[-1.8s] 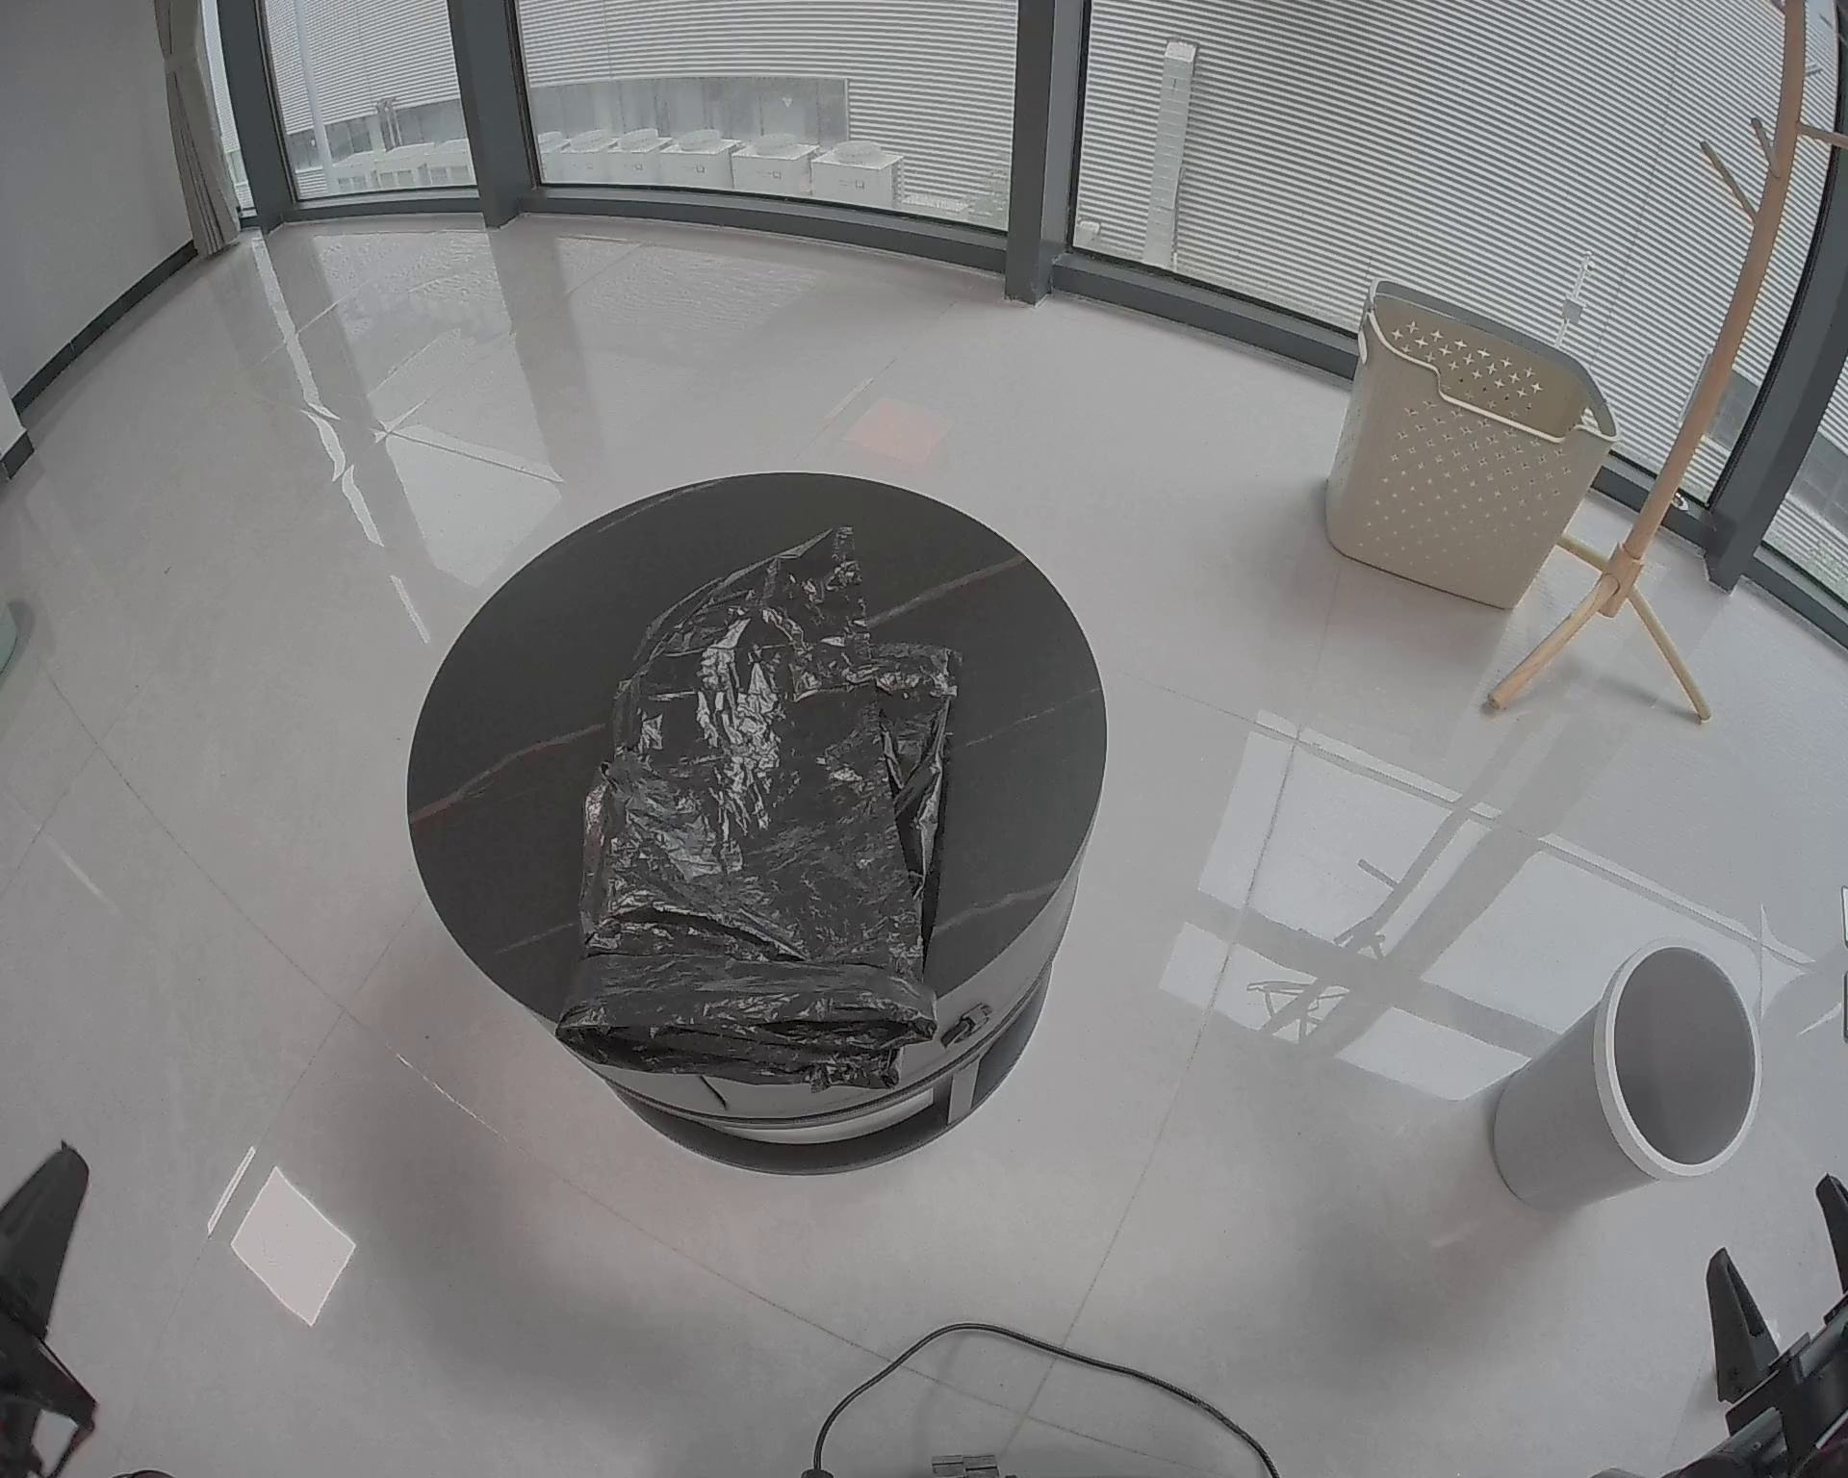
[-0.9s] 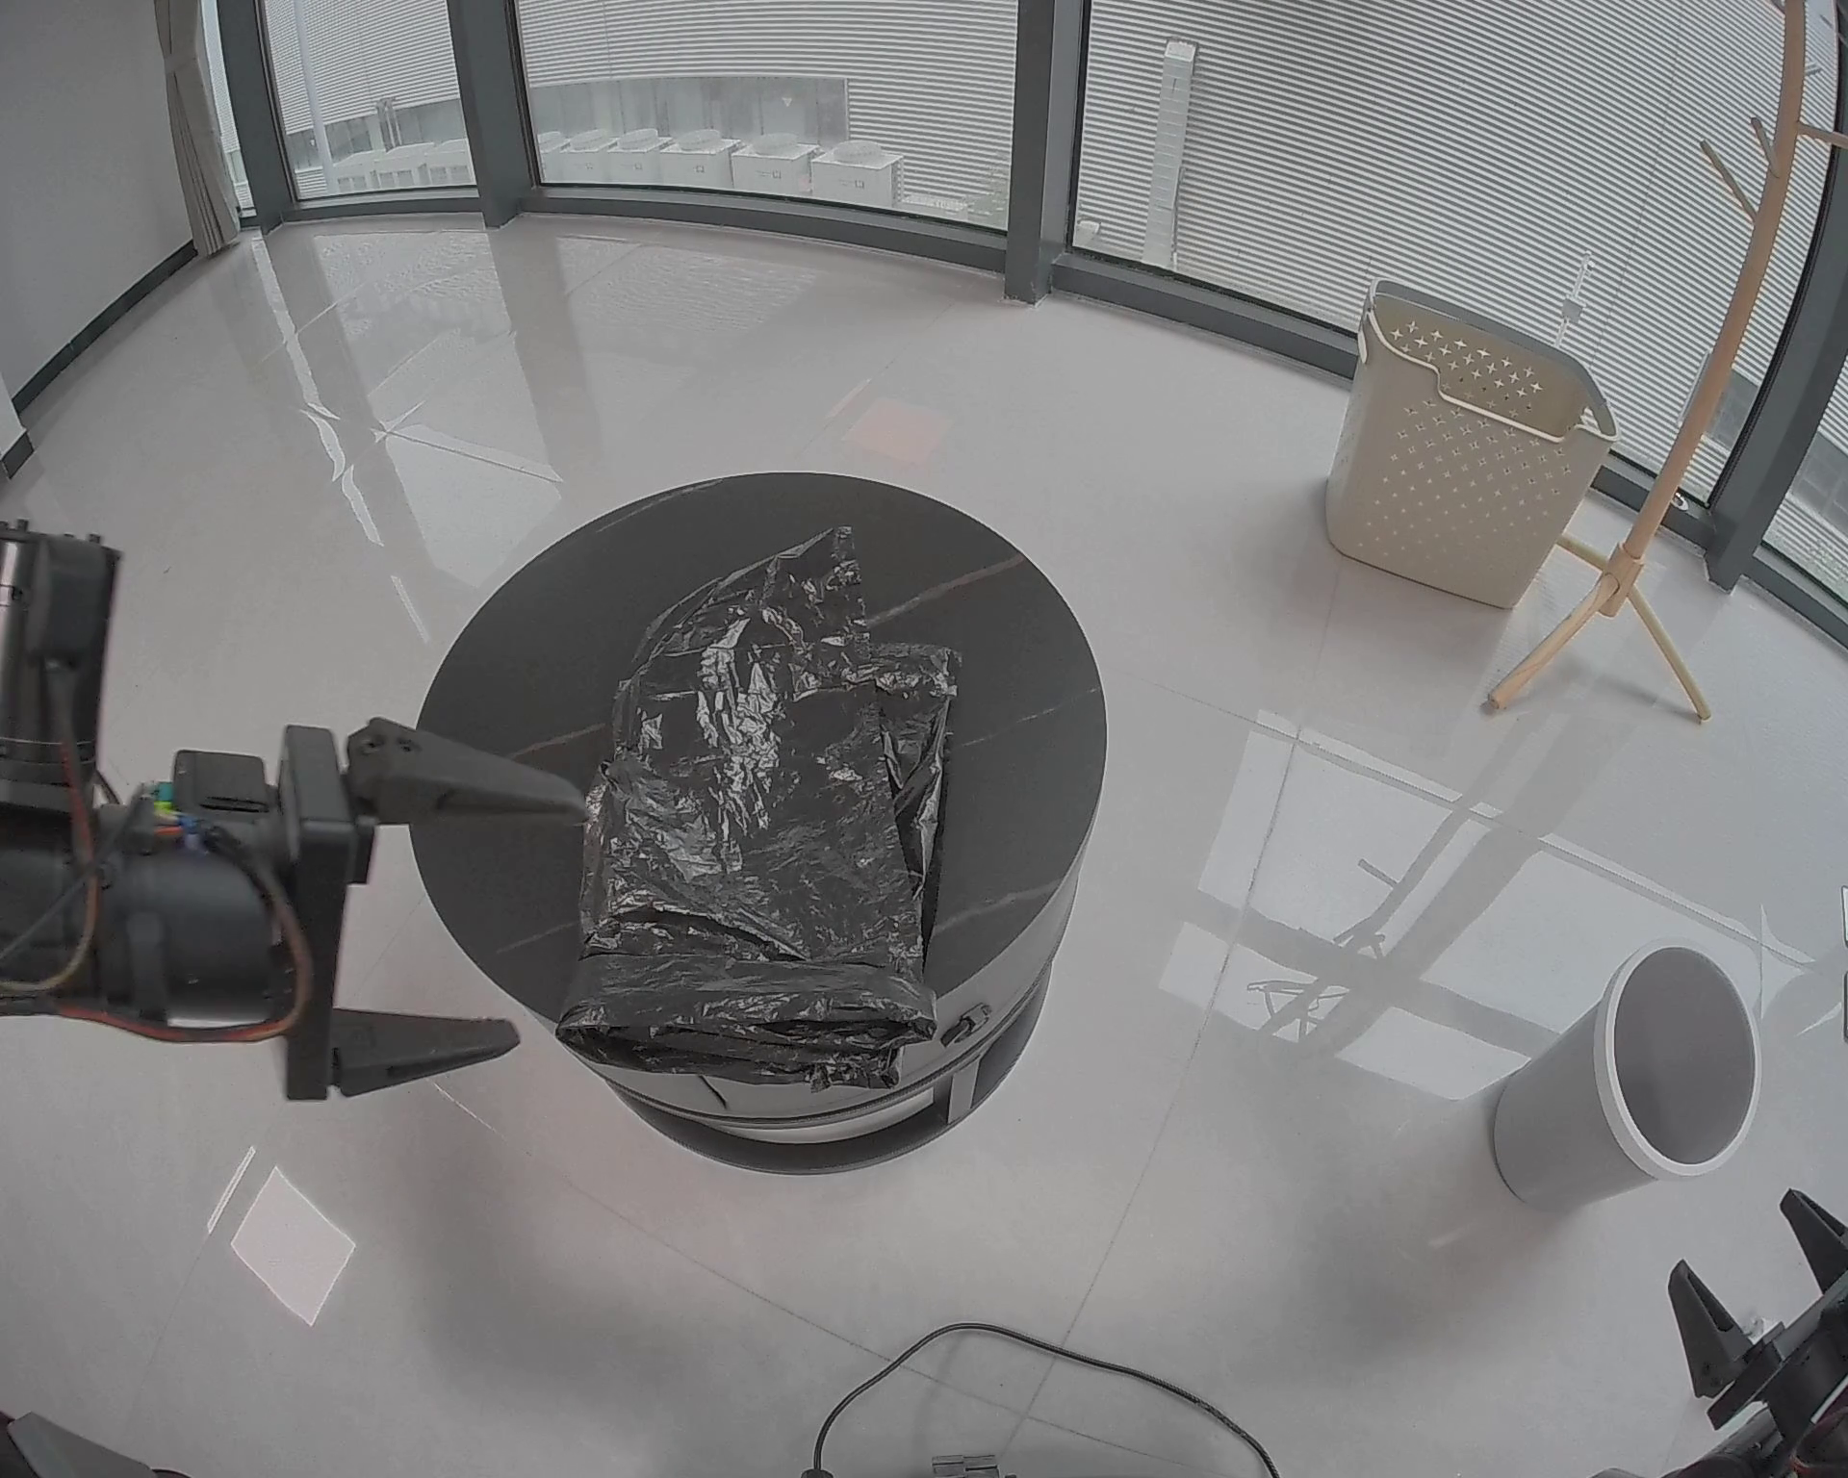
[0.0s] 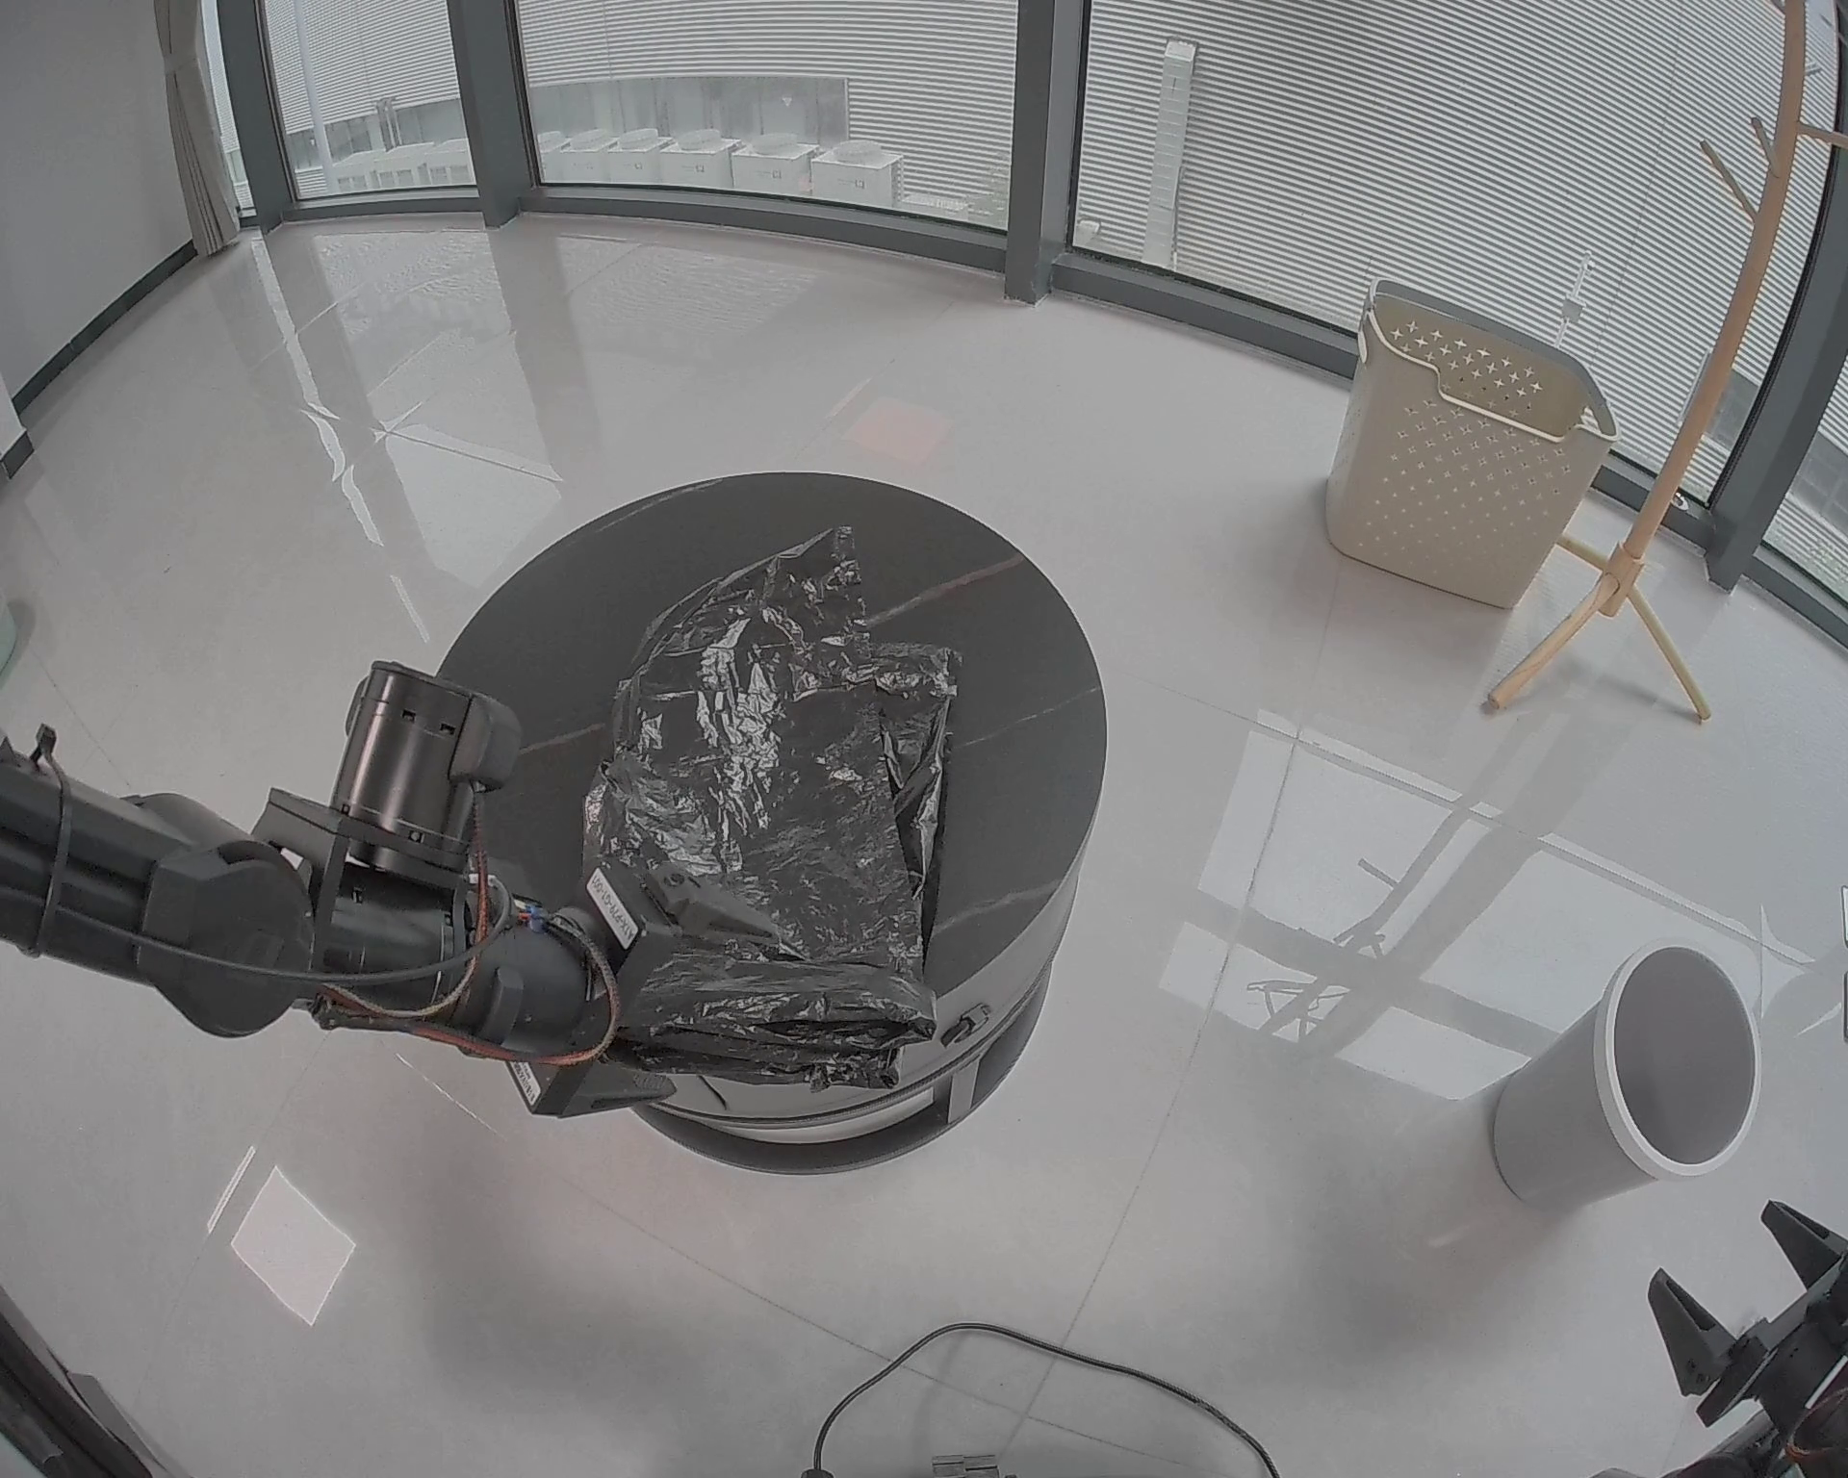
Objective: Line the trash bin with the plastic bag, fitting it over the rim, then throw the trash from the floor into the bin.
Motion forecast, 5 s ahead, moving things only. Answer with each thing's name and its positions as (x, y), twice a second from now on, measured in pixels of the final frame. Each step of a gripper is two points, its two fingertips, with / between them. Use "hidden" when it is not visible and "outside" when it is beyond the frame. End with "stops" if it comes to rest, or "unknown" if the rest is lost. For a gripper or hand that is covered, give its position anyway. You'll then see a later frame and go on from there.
black plastic bag: (768, 828) (768, 828) (768, 828) (796, 825) (842, 819) (785, 786) (681, 759) (675, 815) (692, 813) (684, 798) (711, 787)
robot's left gripper: (692, 1094)/(791, 955) (712, 1114)/(814, 982) (708, 1122)/(814, 1004) (713, 1067)/(813, 949) (760, 1022)/(765, 1016) (717, 915)/(722, 910) (599, 711)/(605, 706) (577, 736)/(584, 731) (605, 651)/(612, 646) (666, 665)/(673, 661) (727, 640)/(734, 637)
robot's right gripper: (1675, 1264)/(1780, 1198) (1671, 1267)/(1775, 1201) (1669, 1268)/(1774, 1202) (1668, 1268)/(1773, 1202) (1669, 1268)/(1774, 1202) (1669, 1268)/(1774, 1202) (1672, 1268)/(1776, 1199) (1699, 1260)/(1801, 1184) (1707, 1261)/(1807, 1181) (1687, 1263)/(1791, 1190) (1651, 1335)/(1747, 1210)

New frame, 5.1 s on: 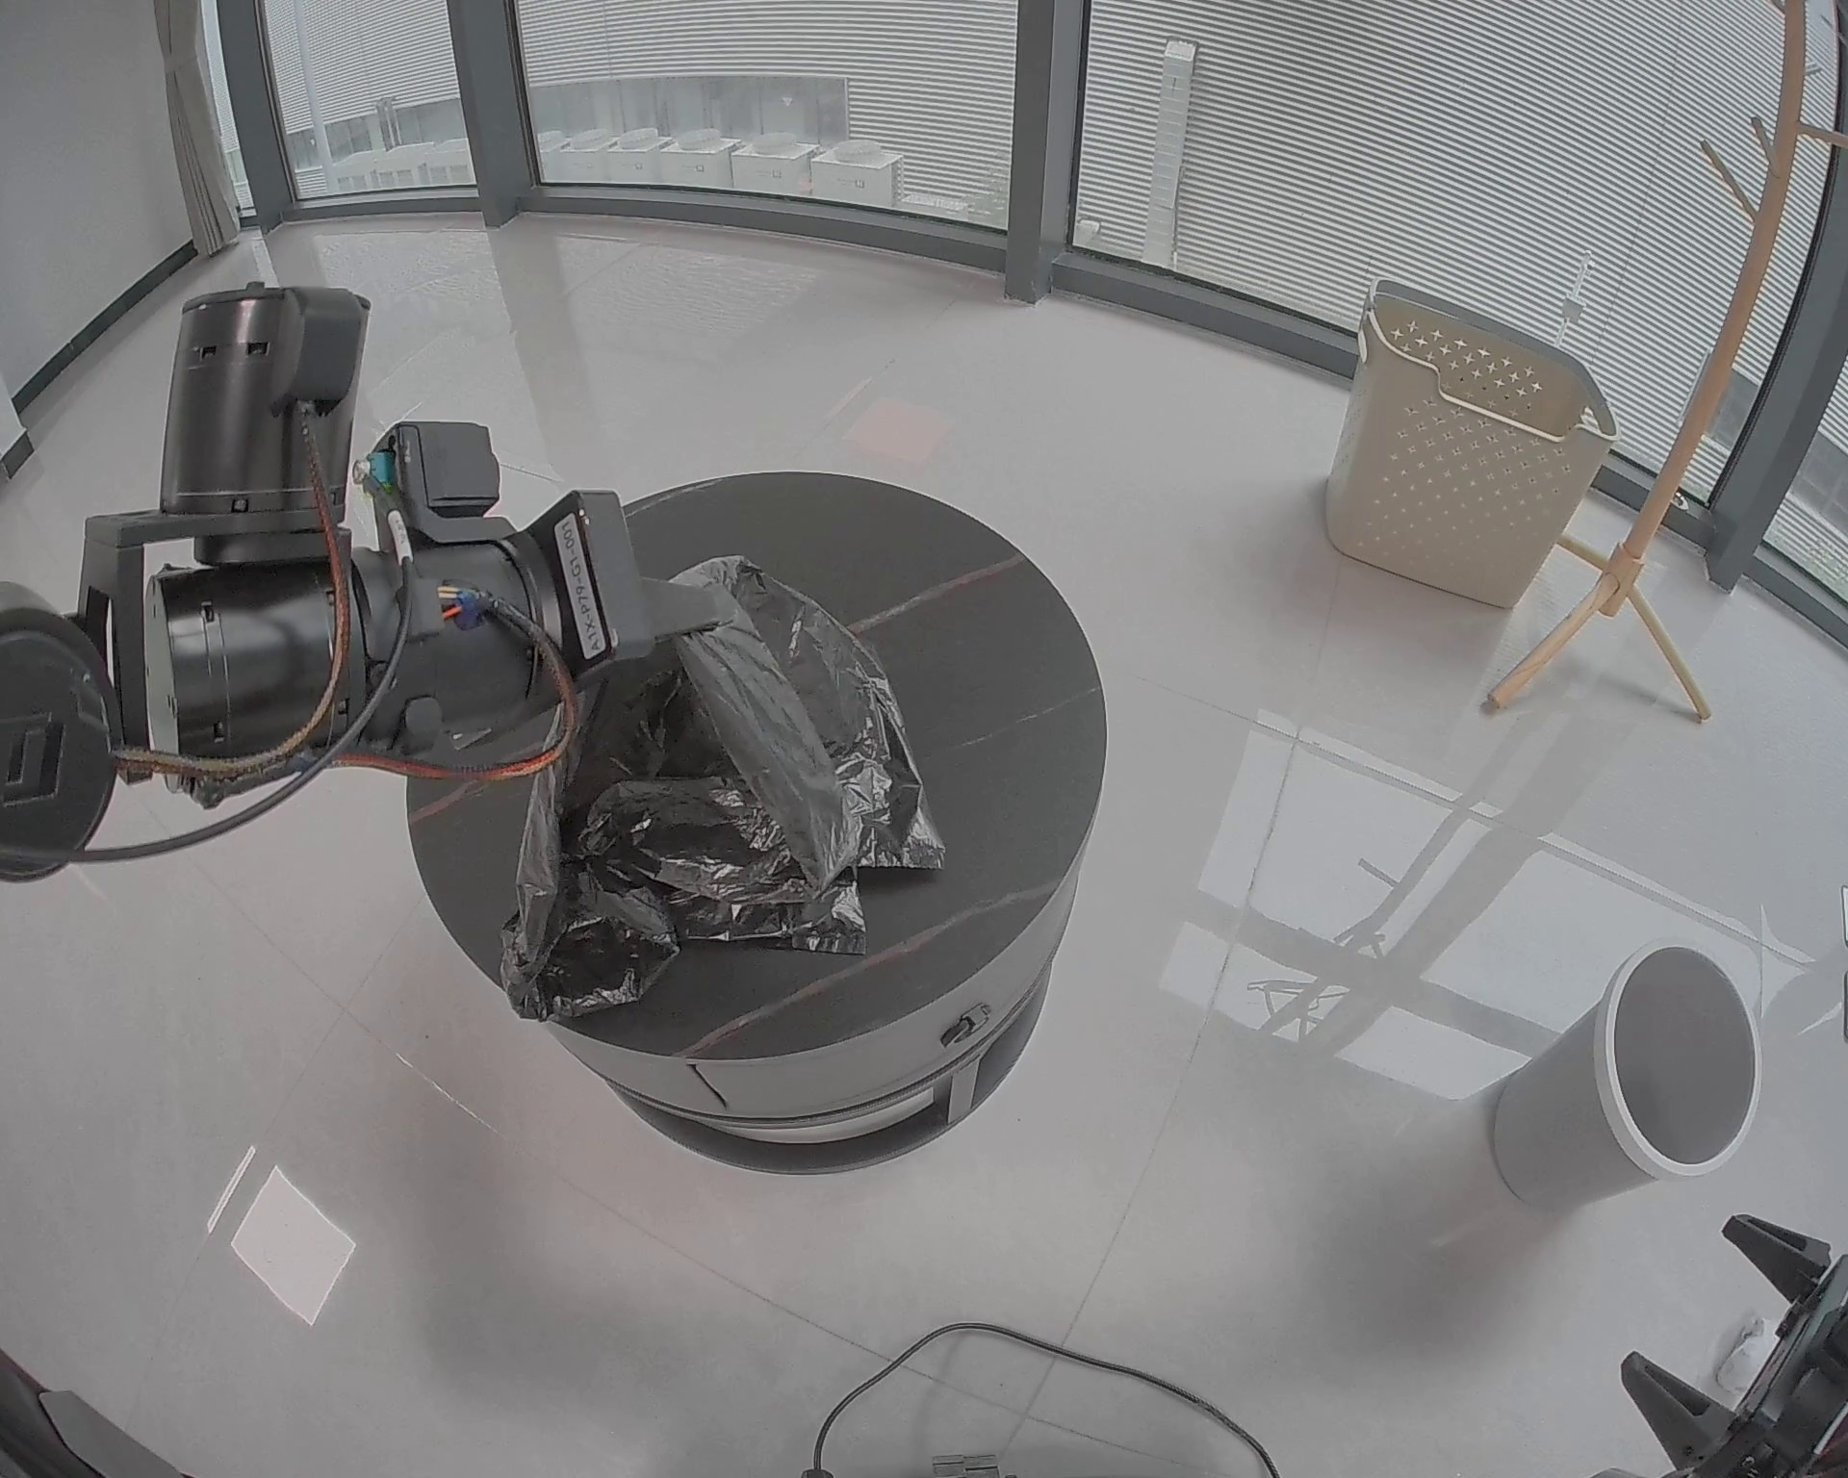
black plastic bag: (716, 785) (840, 606) (910, 534) (1010, 543) (1153, 687) (1218, 843) (1209, 972) (1148, 1027) (1094, 1039) (1080, 1025) (1083, 987)
robot's left gripper: (732, 633)/(739, 629) (827, 403)/(835, 398) (1066, 289)/(1077, 284) (1166, 269)/(1178, 265) (1298, 461)/(1310, 458) (1423, 626)/(1435, 626) (1397, 860)/(1407, 862) (1272, 952)/(1281, 954) (1136, 920)/(1144, 922) (1119, 898)/(1127, 902) (1154, 799)/(1162, 802)
robot's right gripper: (1650, 1344)/(1744, 1213) (1677, 1319)/(1770, 1199) (1678, 1323)/(1771, 1199) (1677, 1324)/(1769, 1200) (1678, 1321)/(1771, 1199) (1685, 1279)/(1786, 1189) (1676, 1278)/(1778, 1194) stops

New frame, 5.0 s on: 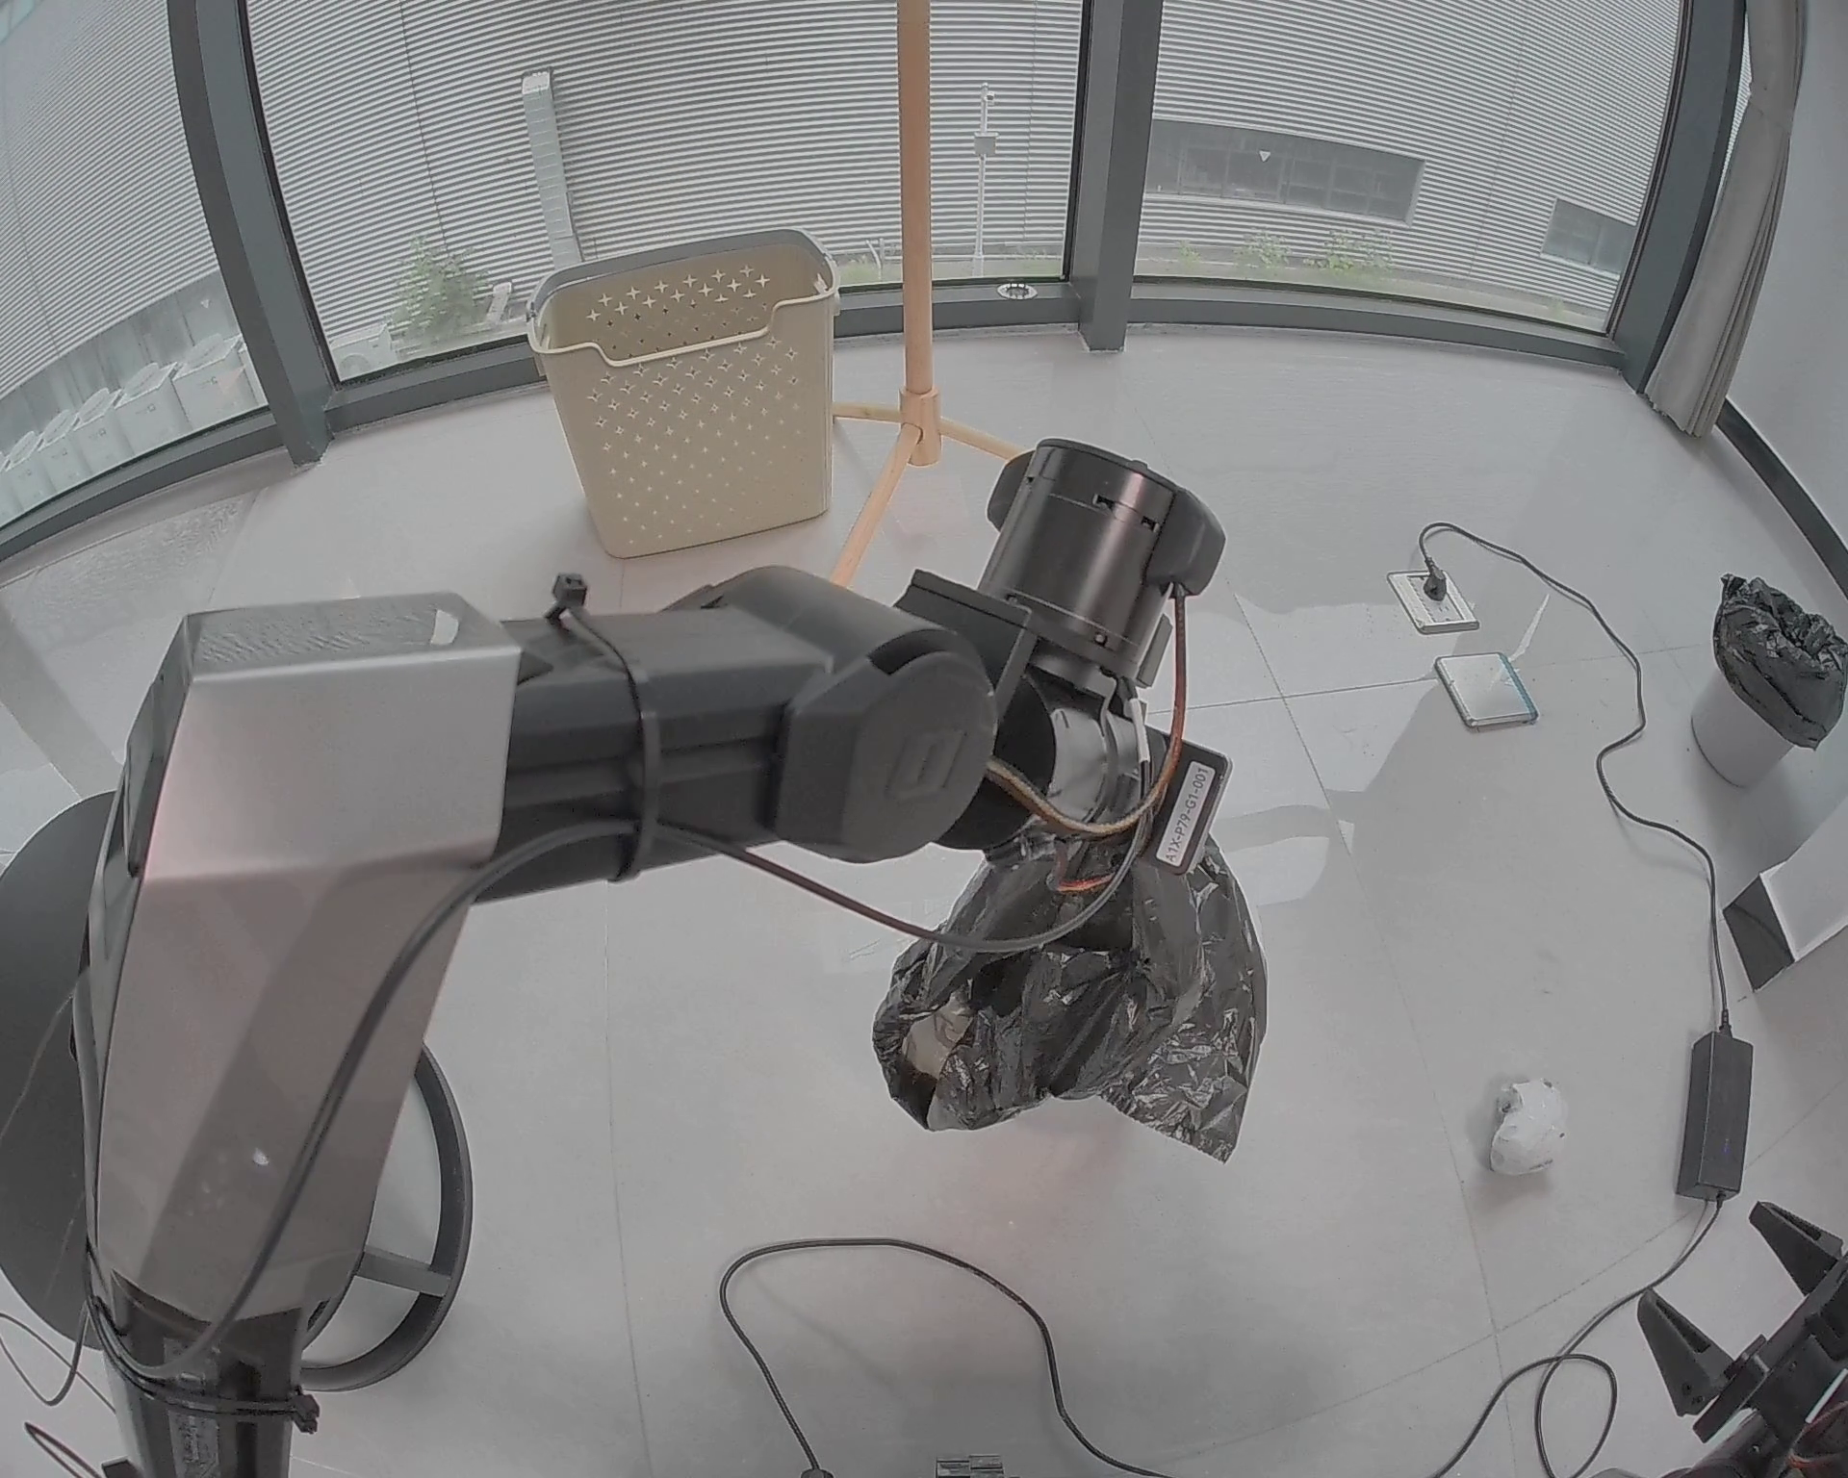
robot's left gripper: (1154, 799)/(1162, 802) (1138, 807)/(1145, 810) (1136, 859)/(1142, 863) (1137, 869)/(1144, 872) (1130, 873)/(1137, 877) (1075, 887)/(1082, 890) (1020, 892)/(1027, 894) (1031, 891)/(1037, 894) (1041, 891)/(1047, 893) (1044, 924)/(1051, 926) (966, 885)/(1099, 932)
robot's right gripper: (1666, 1282)/(1769, 1199) (1673, 1275)/(1777, 1195) (1680, 1267)/(1784, 1192) (1733, 1187)/(1827, 1111) (1654, 869)/(1744, 825) (1243, 971)/(1368, 908) (1011, 1149)/(1144, 1072) (1003, 1025)/(1141, 968) (1049, 1029)/(1147, 987) (1094, 1003)/(1100, 1001) (1100, 1005)/(1107, 1002)

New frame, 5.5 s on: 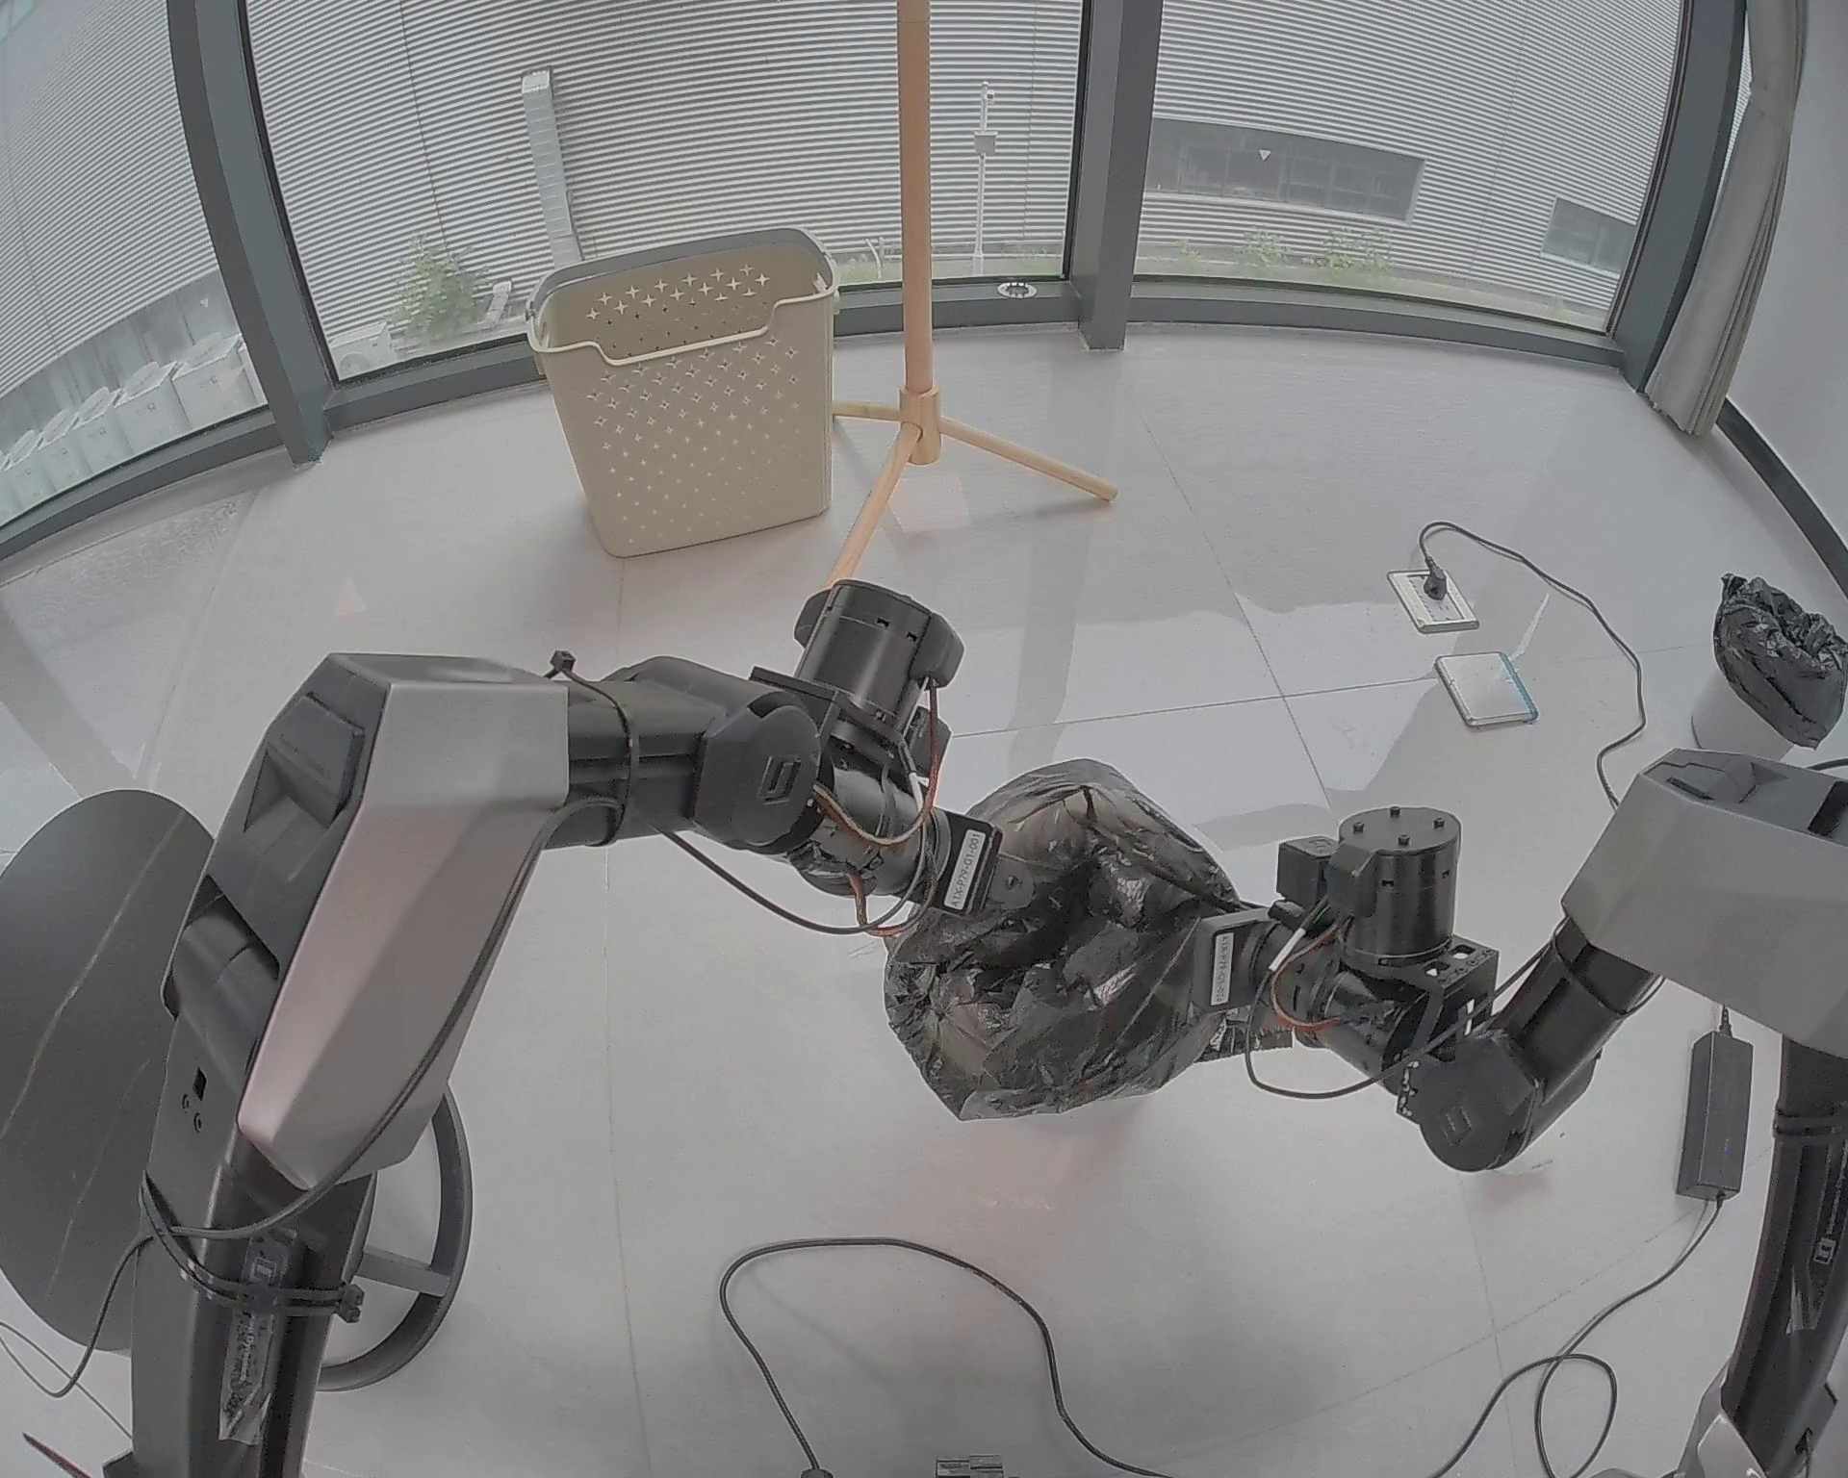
black plastic bag: (1060, 944) (1087, 930) (1101, 931) (1106, 938) (1103, 941) (1104, 945) (1105, 944) (1103, 928) (1100, 912) (1080, 925) (1063, 930)
robot's left gripper: (904, 873)/(1036, 914) (927, 891)/(1054, 944) (911, 937)/(987, 971) (948, 964)/(954, 967) (926, 929)/(940, 935) (898, 907)/(1025, 961) (924, 926)/(1048, 980) (969, 956)/(975, 959) (966, 896)/(972, 899) (971, 894)/(977, 897) (952, 900)/(958, 903)
robot's right gripper: (1205, 895)/(1211, 894) (1252, 833)/(1258, 832) (1272, 839)/(1278, 838) (1278, 845)/(1284, 845) (1277, 852)/(1283, 851) (1275, 855)/(1281, 854) (1252, 872)/(1258, 871) (1259, 868)/(1266, 867) (1272, 845)/(1278, 845) (1256, 888)/(1262, 888) (1173, 925)/(1179, 925)

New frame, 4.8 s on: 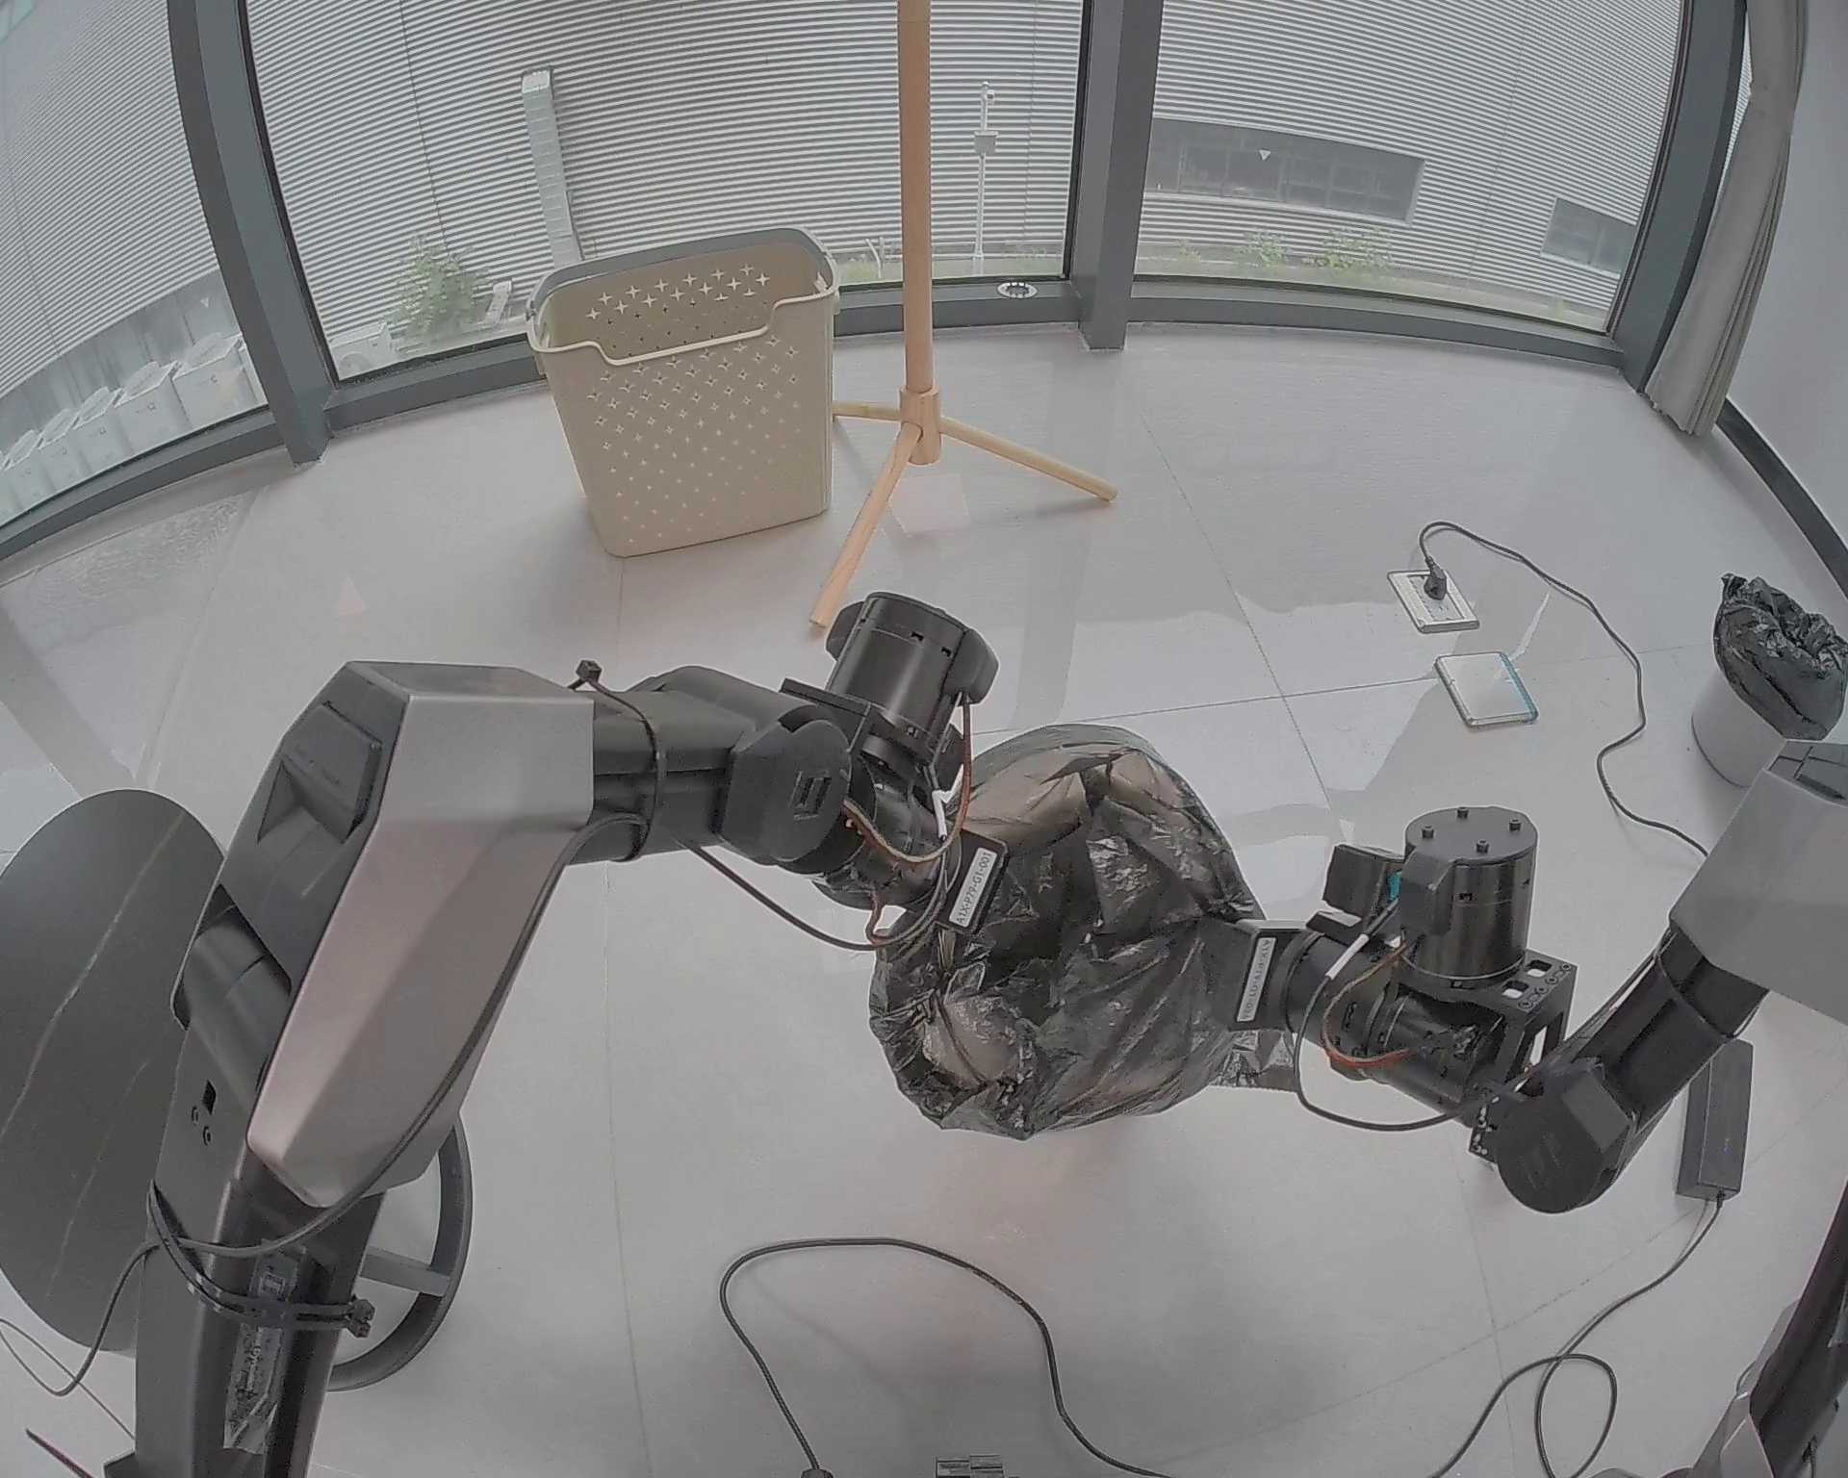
black plastic bag: (1068, 932) (1054, 927) (1061, 948) (1064, 961) (1059, 966) (1053, 974) stops
robot's left gripper: (957, 896)/(964, 899) (959, 907)/(965, 909) (971, 920)/(977, 923) (976, 922)/(982, 925) (980, 915)/(986, 918) (989, 906)/(995, 909) (1000, 913)/(1006, 916) (996, 919)/(1002, 922) stops
robot's right gripper: (1205, 914)/(1211, 914) (1176, 897)/(1189, 897) (1133, 868)/(1253, 870) (1257, 851)/(1329, 870) (1231, 892)/(1236, 893) (1168, 904)/(1173, 905) (1164, 883)/(1169, 885) (1270, 845)/(1275, 847) (1216, 1015)/(1222, 1015) (1204, 1109)/(1217, 1110) (1130, 1100)/(1252, 1108)

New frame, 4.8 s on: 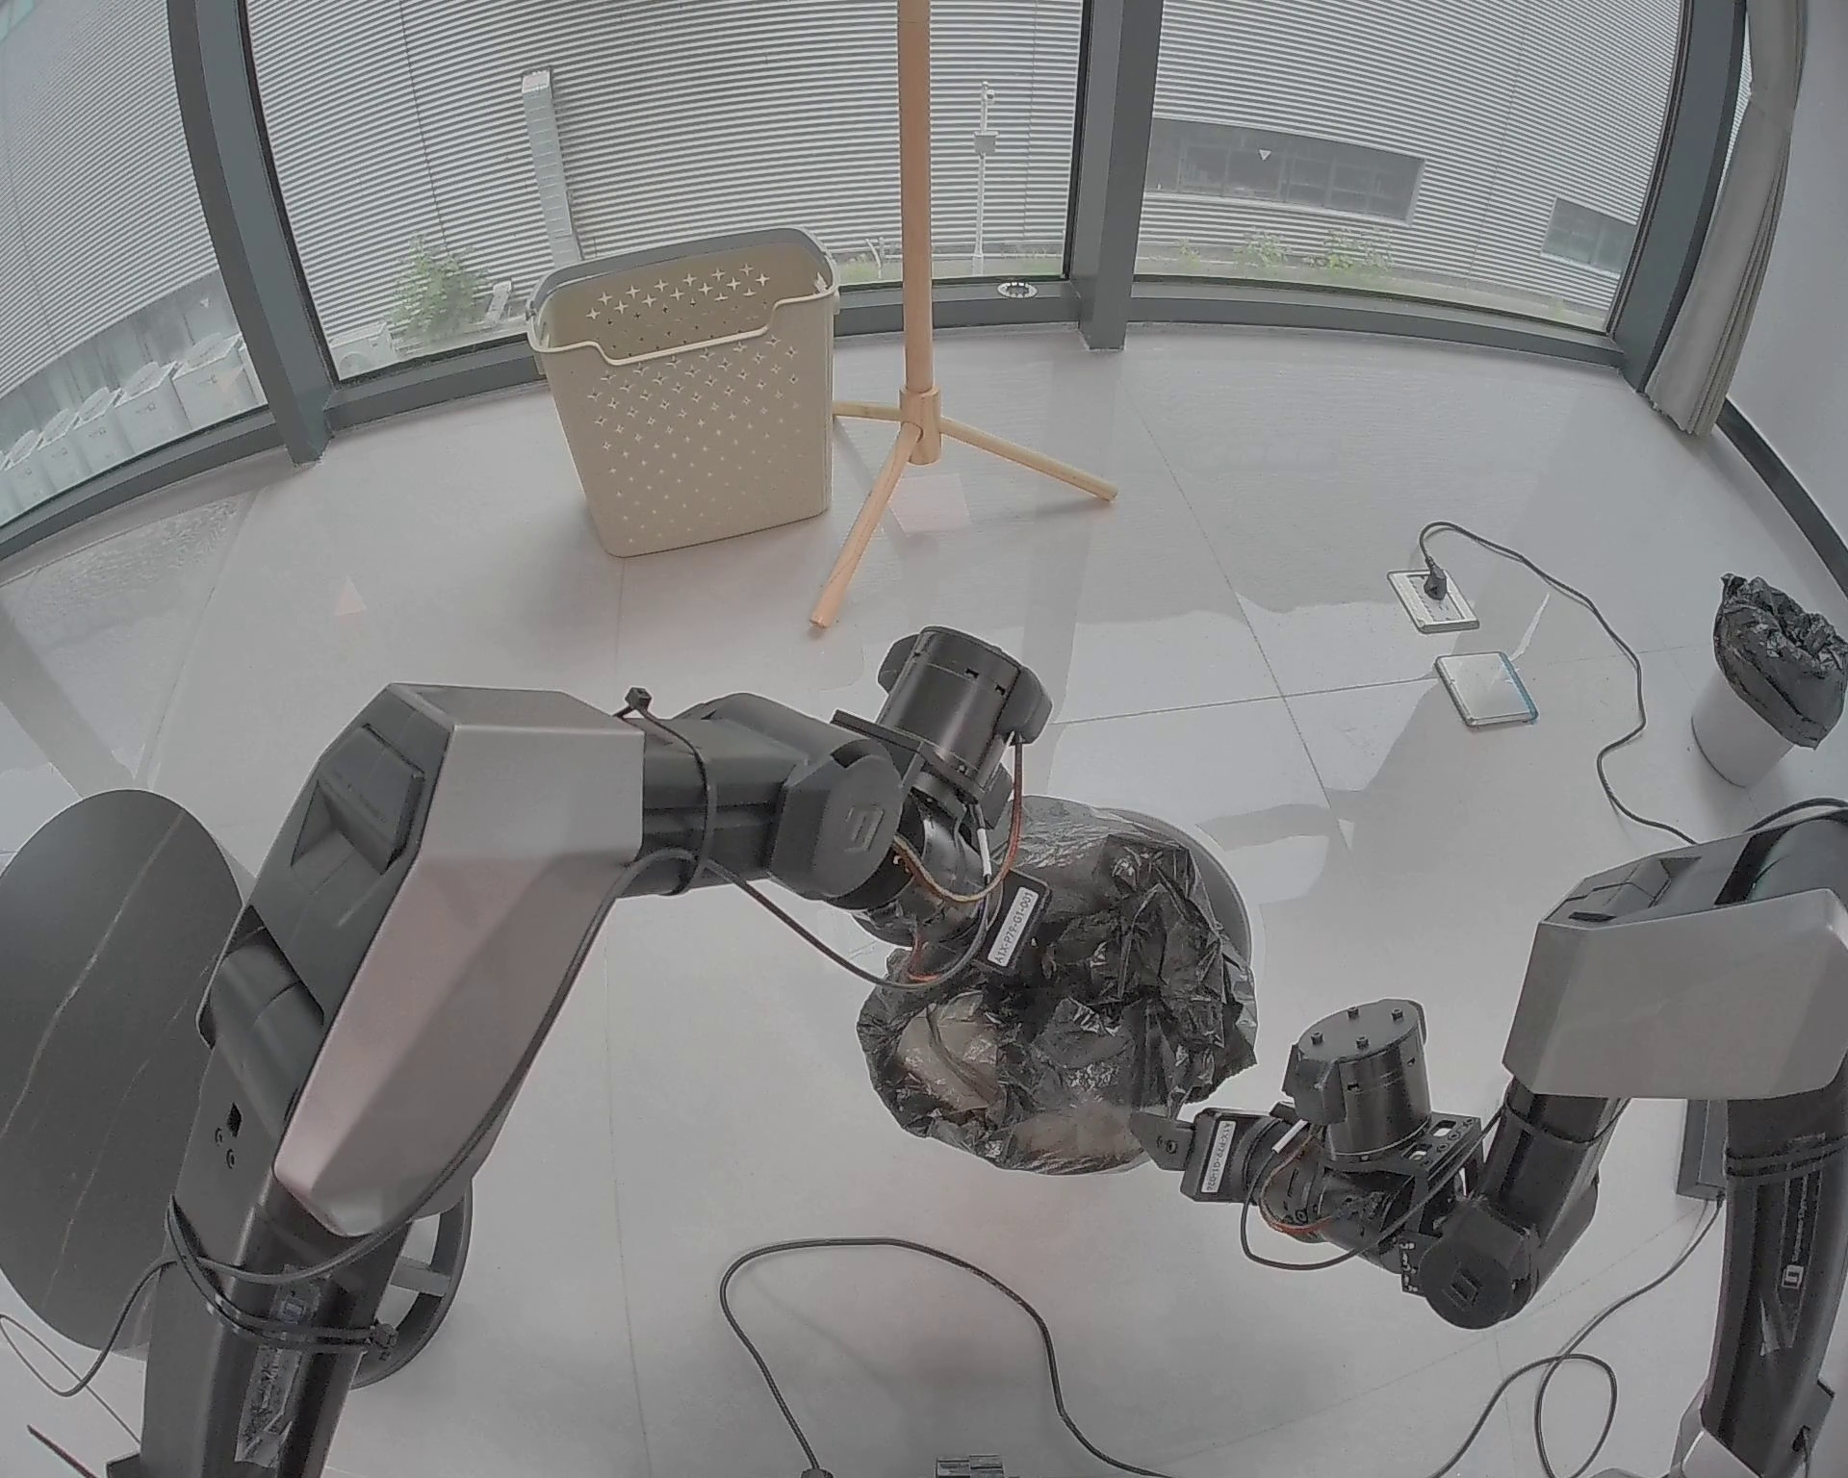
black plastic bag: (1054, 984) (1054, 984) (1054, 987) (1071, 956) (1095, 939) (1116, 945) (1127, 958) (1126, 968) (1128, 961) (1134, 1007) (1126, 1021)
robot's left gripper: (993, 932)/(999, 935) (993, 932)/(999, 935) (992, 932)/(998, 934) (979, 922)/(985, 925) (967, 930)/(973, 933) (941, 941)/(947, 943) (988, 962)/(994, 965) (985, 967)/(991, 970) (979, 968)/(985, 971) (994, 983)/(1000, 986) (984, 950)/(989, 952)
robot's right gripper: (1142, 1110)/(1261, 1117) (1114, 1097)/(1234, 1105) (1161, 1096)/(1170, 1097) (1188, 1016)/(1193, 1017) (1262, 915)/(1267, 916) (1318, 897)/(1323, 898) (1316, 922)/(1320, 922) (1313, 933)/(1318, 934) (1308, 912)/(1313, 913) (1317, 984)/(1322, 984) (1320, 1017)/(1325, 1017)

